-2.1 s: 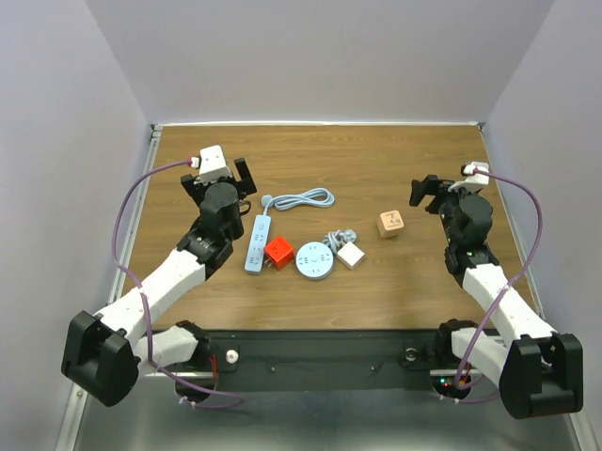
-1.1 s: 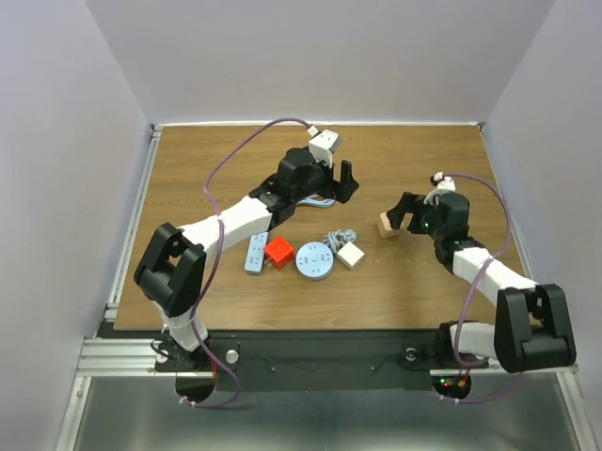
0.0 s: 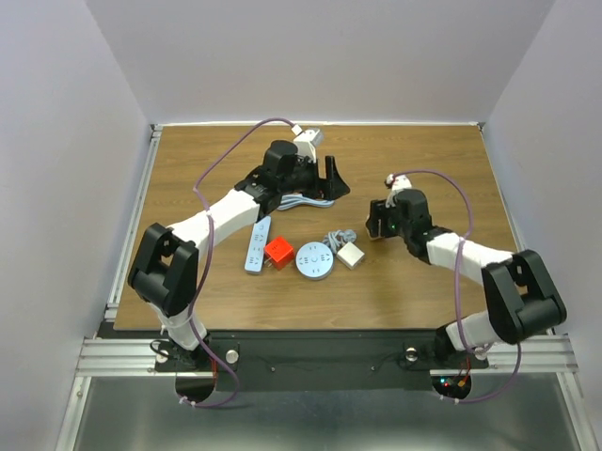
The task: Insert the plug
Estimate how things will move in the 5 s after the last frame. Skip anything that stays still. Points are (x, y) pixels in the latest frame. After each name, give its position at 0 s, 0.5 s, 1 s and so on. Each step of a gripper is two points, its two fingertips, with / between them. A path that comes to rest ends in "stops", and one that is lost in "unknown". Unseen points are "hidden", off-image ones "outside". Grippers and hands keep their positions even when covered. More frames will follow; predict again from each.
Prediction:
beige cube plug adapter: (379, 226) (368, 220) (360, 212) (360, 212) (359, 211) (351, 208) (335, 198) (329, 191) stops
robot's left gripper: (328, 186)/(349, 190) (334, 198)/(349, 199) (343, 204)/(355, 205) (349, 207)/(360, 208) (352, 213)/(361, 213) (345, 216)/(350, 211) (327, 201)/(332, 193) (324, 196)/(328, 186) (323, 197)/(327, 187) (323, 200)/(327, 189) (315, 196)/(320, 188)
robot's right gripper: (366, 223)/(384, 219) (351, 219)/(366, 208) (346, 221)/(360, 208) (346, 221)/(360, 208) (346, 219)/(360, 206) (343, 217)/(363, 201) (346, 198)/(370, 181) (332, 205)/(349, 184) (324, 210)/(339, 189) (320, 202)/(329, 186) (317, 202)/(325, 188)

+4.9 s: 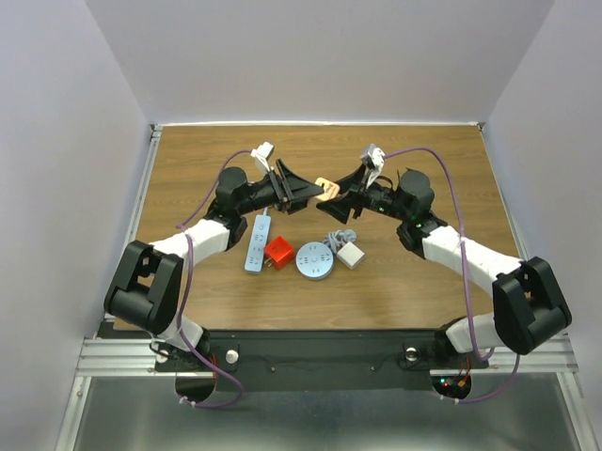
beige cube plug adapter: (326, 191) (340, 191) (340, 186) (340, 192) (340, 193) (337, 195) (336, 202) (333, 189) (327, 182) stops
robot's left gripper: (317, 197)/(322, 188) (301, 174)/(310, 181) (319, 183)/(321, 199) (334, 183)/(338, 197) (342, 189)/(345, 199) (338, 194)/(342, 200) (337, 199)/(340, 201) (330, 190)/(337, 182) (325, 183)/(332, 172) (321, 187)/(328, 175) (324, 189)/(331, 178)
robot's right gripper: (317, 202)/(326, 186) (334, 192)/(342, 188) (337, 186)/(339, 184) (339, 191)/(339, 192) (339, 193)/(338, 192) (337, 190)/(338, 189) (355, 171)/(364, 169) (327, 201)/(344, 190) (326, 199)/(351, 195) (324, 200)/(348, 194) (320, 188)/(344, 181)

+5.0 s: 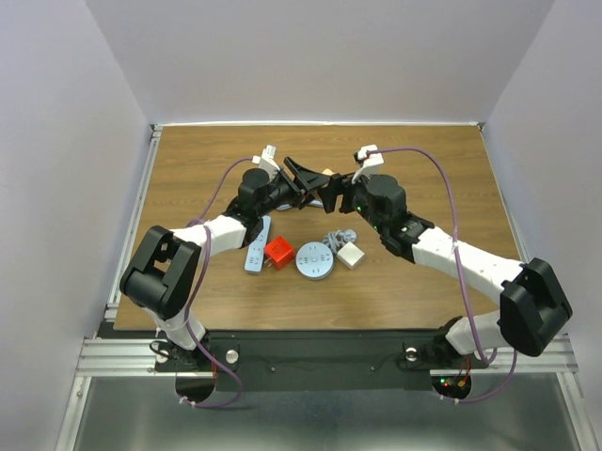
beige cube plug adapter: (325, 184) (325, 187) (328, 201) (345, 205) (350, 208) (352, 210) (354, 212) (355, 213) (354, 213) (352, 209) (344, 192)
robot's left gripper: (324, 189)/(331, 178) (323, 192)/(330, 180) (325, 205)/(335, 194) (343, 207)/(354, 195) (349, 211)/(360, 199) (347, 215)/(363, 200) (327, 207)/(344, 193) (293, 187)/(313, 175) (290, 186)/(311, 175) (287, 189)/(309, 178) (274, 195)/(297, 188)
robot's right gripper: (320, 188)/(344, 181) (320, 190)/(345, 183) (329, 204)/(354, 199) (358, 201)/(386, 202) (362, 203)/(391, 205) (360, 205)/(387, 208) (354, 216)/(380, 220) (346, 217)/(370, 221) (340, 218)/(364, 223) (346, 211)/(365, 215) (335, 200)/(356, 196)

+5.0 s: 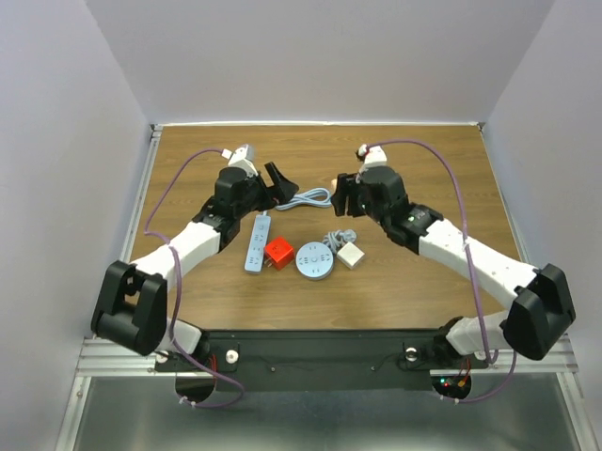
beige cube plug adapter: (343, 191) (326, 206) (325, 230) (330, 246) (335, 253) (336, 256) (331, 251) (336, 256) (332, 248) stops
robot's left gripper: (273, 193)/(297, 187) (272, 204)/(296, 201) (275, 204)/(298, 203) (277, 210)/(300, 209) (279, 211)/(302, 211) (280, 212)/(303, 212) (284, 217)/(306, 218) stops
robot's right gripper: (333, 197)/(354, 194) (313, 218)/(331, 213) (316, 233)/(333, 233) (321, 250)/(338, 251) (324, 257)/(342, 257) (324, 259)/(343, 260) (321, 254)/(339, 254) (325, 259)/(344, 260) (321, 251)/(340, 251) (323, 256)/(342, 256) (324, 256)/(343, 256)

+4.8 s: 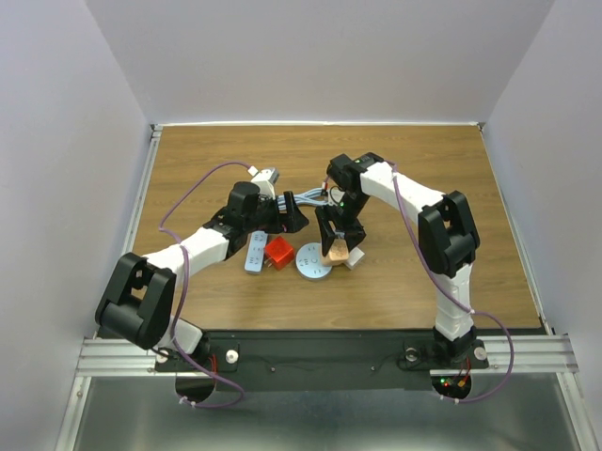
robot's left gripper: (285, 220)/(308, 221) (285, 220)/(308, 221) (284, 221)/(307, 222) (285, 221)/(308, 222) (283, 225)/(306, 226) (279, 224)/(304, 224) (274, 223)/(299, 222) stops
robot's right gripper: (323, 256)/(342, 256) (324, 256)/(343, 256) (324, 258)/(343, 257) (321, 256)/(340, 255) (318, 255)/(339, 252) (319, 256)/(339, 253) (317, 255)/(338, 253) (316, 257)/(337, 254) (314, 256)/(334, 253) (315, 259)/(335, 256) (311, 255)/(331, 251)

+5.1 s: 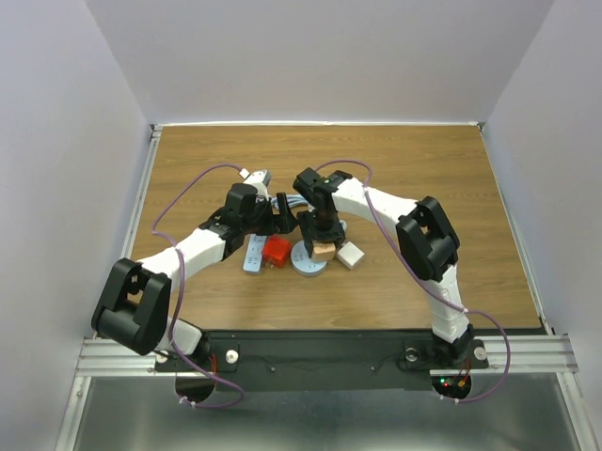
beige cube plug adapter: (323, 249) (322, 247) (316, 231) (316, 230) (316, 230) (316, 230) (316, 230) (316, 230) (322, 228) (341, 223) (352, 220)
round light blue power socket: (309, 257) (308, 256) (303, 239) (303, 239) (303, 239) (303, 239) (303, 239) (303, 239) (309, 237) (329, 231) (340, 228)
robot's left gripper: (272, 223)/(297, 222) (271, 223)/(297, 222) (268, 221)/(294, 220) (266, 221)/(292, 220) (266, 220)/(292, 219) (266, 220)/(292, 219) (267, 219)/(293, 218) (267, 220)/(293, 219) (268, 215)/(294, 214) (269, 213)/(295, 213) (256, 216)/(284, 214)
robot's right gripper: (311, 254)/(331, 251) (310, 251)/(330, 248) (300, 231)/(323, 227) (300, 225)/(327, 219) (304, 223)/(331, 217) (305, 227)/(325, 222) (306, 228)/(324, 224) (303, 231)/(321, 227) (308, 226)/(327, 223) (340, 218)/(361, 217) (342, 215)/(366, 212)

